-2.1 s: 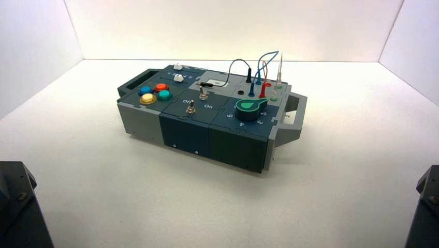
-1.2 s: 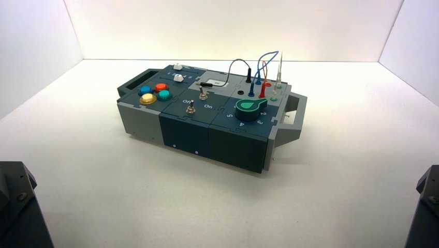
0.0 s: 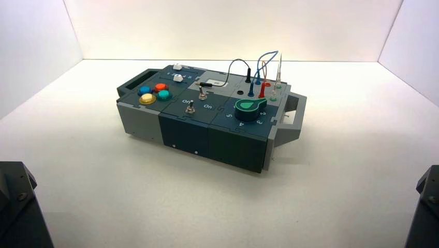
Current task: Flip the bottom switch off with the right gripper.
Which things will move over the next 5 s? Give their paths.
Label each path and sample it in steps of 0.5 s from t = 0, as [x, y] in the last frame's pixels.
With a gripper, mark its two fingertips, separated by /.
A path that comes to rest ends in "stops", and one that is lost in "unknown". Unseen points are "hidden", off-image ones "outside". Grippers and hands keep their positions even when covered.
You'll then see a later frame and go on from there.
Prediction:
grey control box with handles: [208, 114] [208, 114] [208, 114] [208, 114] [208, 114] [208, 114] [208, 114] [208, 114] [205, 113] [198, 111] [196, 110]
metal toggle switch: [191, 108] [191, 108] [191, 108] [191, 108] [191, 108] [191, 108] [191, 108] [190, 108] [188, 107] [183, 106] [182, 105]
robot's left gripper: outside outside outside outside outside outside outside outside outside [160, 39]/[161, 39] [161, 32]/[161, 32]
robot's right gripper: outside outside [326, 8]/[367, 19] [310, 55]/[350, 63] [296, 92]/[338, 97] [281, 107]/[323, 110] [280, 109]/[319, 112] [280, 107]/[318, 110] [280, 104]/[316, 107] [288, 92]/[289, 92] [272, 90]/[302, 95]

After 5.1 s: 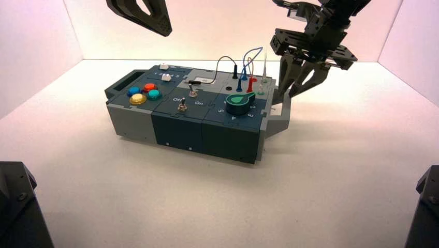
robot's left gripper: [161, 29]/[161, 29] [161, 28]/[161, 28] [161, 28]/[161, 28] [161, 28]/[161, 28] [164, 53]/[164, 53] [180, 80]/[180, 80] [184, 99]/[185, 99] [191, 101]/[191, 101] [189, 108]/[189, 108] [186, 105]/[186, 105] [181, 99]/[181, 99]
robot's right gripper: [272, 90]/[303, 95] [281, 95]/[314, 100] [272, 94]/[308, 99] [271, 101]/[304, 106] stops

